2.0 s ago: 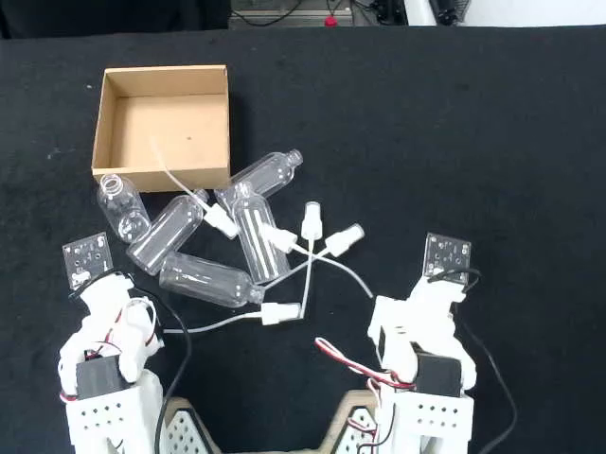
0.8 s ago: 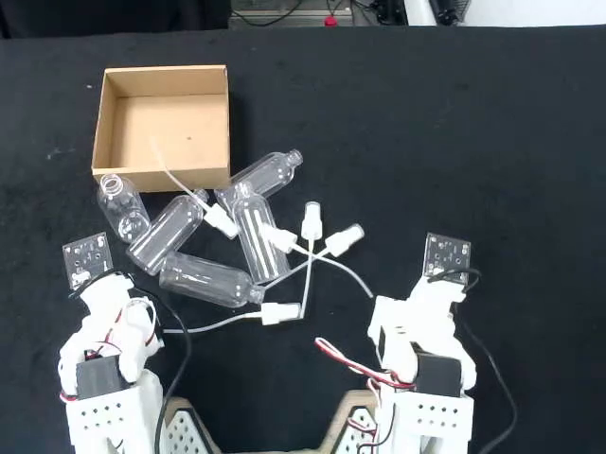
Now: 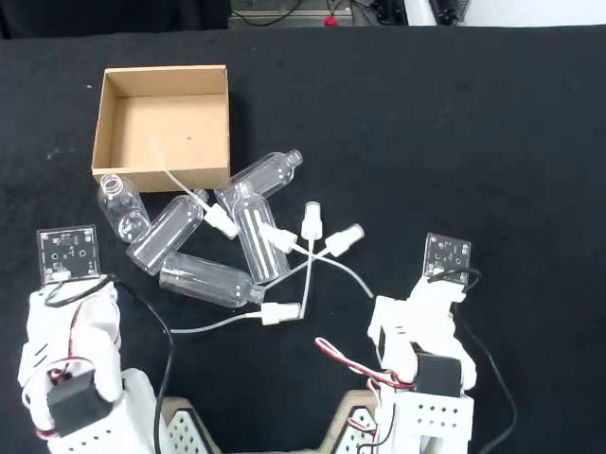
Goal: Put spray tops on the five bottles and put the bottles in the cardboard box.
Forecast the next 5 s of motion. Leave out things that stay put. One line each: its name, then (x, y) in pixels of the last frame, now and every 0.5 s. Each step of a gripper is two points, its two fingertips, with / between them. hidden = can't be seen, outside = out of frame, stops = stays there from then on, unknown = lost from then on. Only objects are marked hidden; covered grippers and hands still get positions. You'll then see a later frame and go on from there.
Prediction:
left gripper: (93, 276)/(106, 276) (102, 236)/(117, 234) (124, 234)/(139, 232) (129, 237)/(144, 236) (129, 237)/(144, 236) (130, 239)/(145, 237) (130, 242)/(147, 241) (116, 237)/(143, 236) (69, 221)/(122, 211) (40, 203)/(113, 187) (59, 202)/(131, 191)
right gripper: (396, 305)/(407, 306) (396, 305)/(407, 306) (396, 305)/(407, 306) (396, 305)/(407, 306) (396, 305)/(407, 306) (396, 305)/(407, 306) (396, 303)/(407, 305) (394, 297)/(406, 299) (404, 236)/(418, 236) (359, 205)/(373, 203) (318, 217)/(331, 216)

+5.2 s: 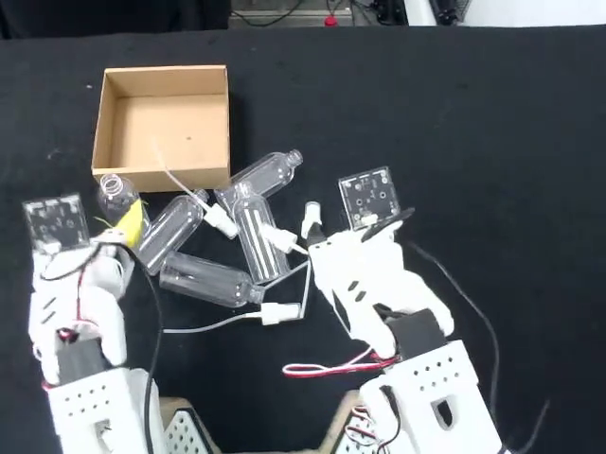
left gripper: (72, 206)/(140, 198) (76, 203)/(144, 193) (80, 200)/(147, 189) (81, 199)/(148, 189) (81, 202)/(147, 191) (82, 204)/(146, 192) (84, 205)/(147, 194) (85, 205)/(147, 194) (85, 203)/(146, 191) (88, 201)/(146, 190) (95, 200)/(145, 191)

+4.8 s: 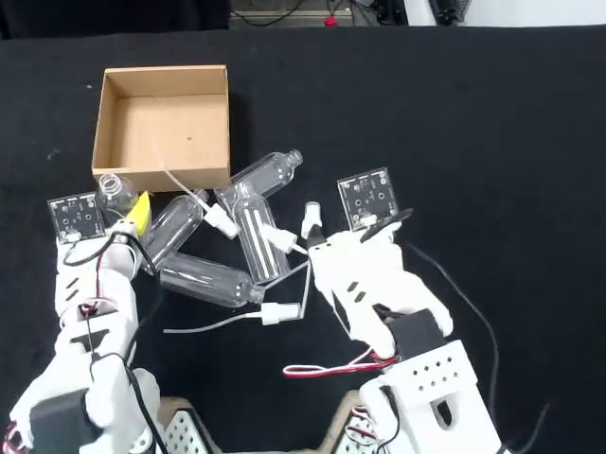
clear plastic bottle: (122, 207) (116, 208) (102, 214) (96, 222) (123, 237) (156, 254) (199, 277) stops
white spray top with tube: (311, 238) (311, 238) (311, 238) (311, 238) (311, 238) (311, 238) (311, 238) (311, 238) (311, 239) (316, 245) (371, 238)
left gripper: (93, 200)/(147, 191) (98, 201)/(142, 191) (82, 206)/(125, 195) (76, 213)/(118, 204) (108, 229)/(153, 233) (145, 247)/(190, 263) (188, 266)/(228, 288) stops
right gripper: (313, 224)/(326, 223) (313, 224)/(326, 223) (313, 224)/(326, 223) (314, 224)/(326, 223) (314, 224)/(327, 224) (322, 221)/(335, 222) (346, 211)/(364, 212) (324, 218)/(353, 215) (308, 226)/(336, 219) (306, 232)/(329, 226) (359, 222)/(380, 220)

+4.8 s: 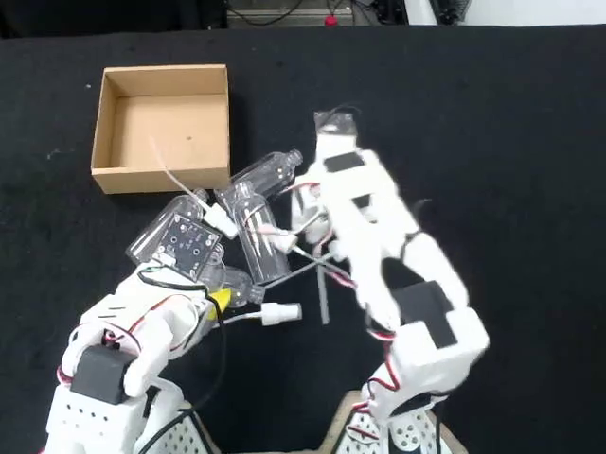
clear plastic bottle: (204, 277) (204, 277) (204, 277) (204, 277) (204, 277) (204, 276) (204, 269) (201, 249) (203, 249) (212, 252) (221, 255)
white spray top with tube: (317, 238) (451, 236) hidden hidden hidden hidden (481, 211) (412, 150) (334, 121) (307, 126) (279, 131)
left gripper: (192, 266)/(232, 288) (192, 266)/(232, 288) (192, 266)/(232, 288) (192, 266)/(232, 288) (192, 266)/(232, 288) (192, 265)/(232, 288) (191, 257)/(232, 279) (187, 228)/(233, 247) (190, 228)/(237, 247) (200, 231)/(246, 250) (210, 233)/(256, 253)
right gripper: (306, 224)/(327, 219) (439, 219)/(460, 220) (466, 236)/(486, 239) (473, 248)/(493, 253) (468, 254)/(488, 259) (473, 237)/(494, 241) (468, 197)/(491, 200) (397, 131)/(427, 130) (313, 110)/(351, 110) (285, 115)/(324, 113) (257, 120)/(297, 116)

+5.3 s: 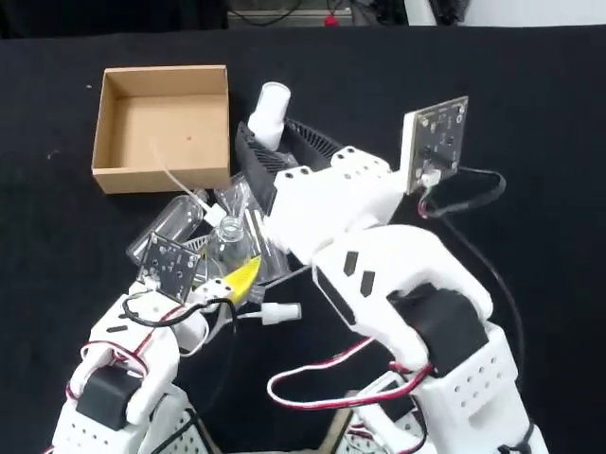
white spray top with tube: (263, 134) (253, 137) (237, 173) (235, 189) (234, 206) (233, 217) (234, 219) (235, 222) (234, 218) stops
right gripper: (240, 123)/(280, 118) (232, 126)/(270, 119) (216, 166)/(252, 157) (215, 182)/(250, 172) (214, 198)/(248, 186) (215, 210)/(248, 196) (217, 214)/(249, 198) (220, 218)/(251, 201) (230, 227)/(257, 209) (273, 176)/(289, 168) (252, 120)/(266, 115)

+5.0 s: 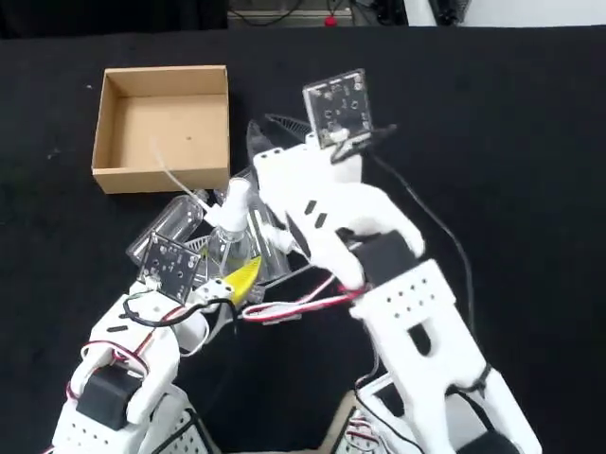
clear plastic bottle: (226, 257) (226, 257) (217, 253) (173, 225) (138, 168) (119, 122) (113, 103) (110, 103) (109, 84) (108, 69) (111, 66)
white spray top with tube: (233, 218) (232, 221) (220, 217) (166, 186) (126, 131) (107, 88) (100, 72) (96, 71) (92, 54) (90, 38) (93, 32)
left gripper: (216, 235)/(261, 255) (216, 235)/(261, 255) (204, 229)/(252, 247) (149, 195)/(206, 204) (111, 147)/(170, 149) (94, 107)/(150, 104) (90, 93)/(142, 90) (87, 91)/(136, 87) (86, 75)/(130, 67) (88, 61)/(128, 49) (92, 61)/(131, 48)
right gripper: (252, 120)/(266, 115) (239, 157)/(254, 151) (260, 179)/(276, 173) (326, 209)/(340, 208) (306, 255)/(319, 252) (305, 260)/(318, 256) stops

